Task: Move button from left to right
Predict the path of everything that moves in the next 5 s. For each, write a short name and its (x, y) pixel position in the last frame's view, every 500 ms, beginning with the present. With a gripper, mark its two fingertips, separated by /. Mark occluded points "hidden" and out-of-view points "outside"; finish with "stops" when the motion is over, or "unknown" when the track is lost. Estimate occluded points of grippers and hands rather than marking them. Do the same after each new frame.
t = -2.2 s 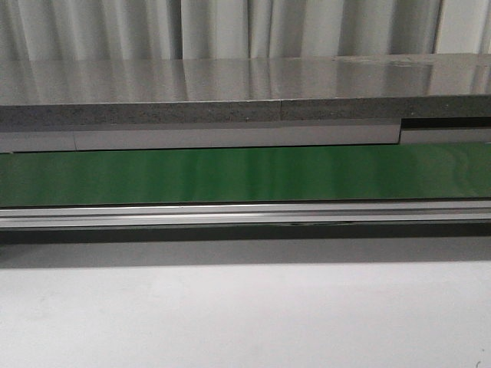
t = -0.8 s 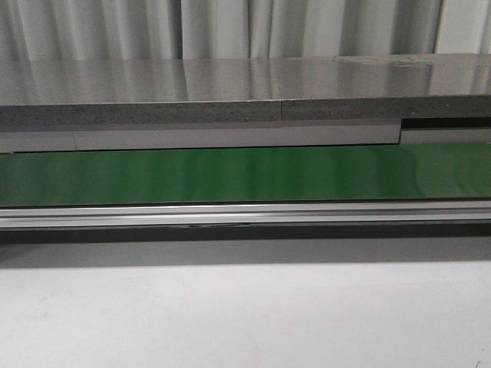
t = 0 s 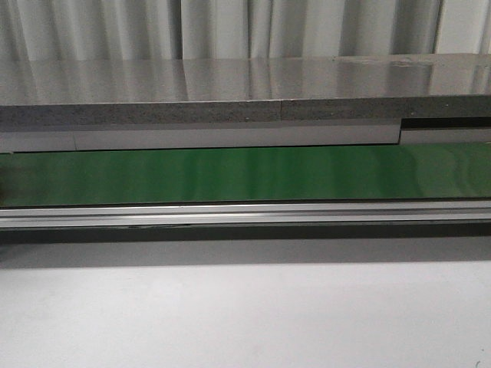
black push button with yellow cap: hidden hidden (15, 168) (46, 167) (79, 167) (114, 166) (150, 165) (183, 164) (215, 164) (248, 163) (282, 162)

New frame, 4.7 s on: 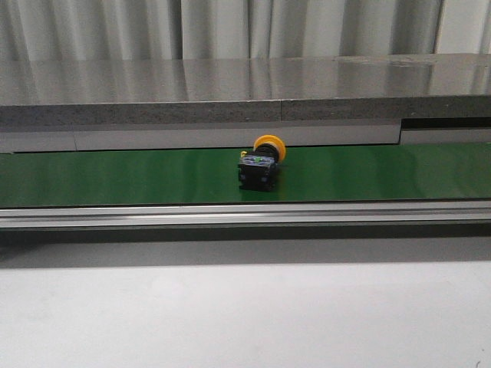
black push button with yellow cap: (262, 163) (296, 162) (330, 162) (364, 161) (398, 160) (418, 156) (471, 73) hidden hidden hidden hidden
robot's right gripper: outside outside outside (410, 108)/(476, 117) (372, 137)/(428, 143) (388, 166)/(422, 168) (475, 57)/outside outside outside outside outside

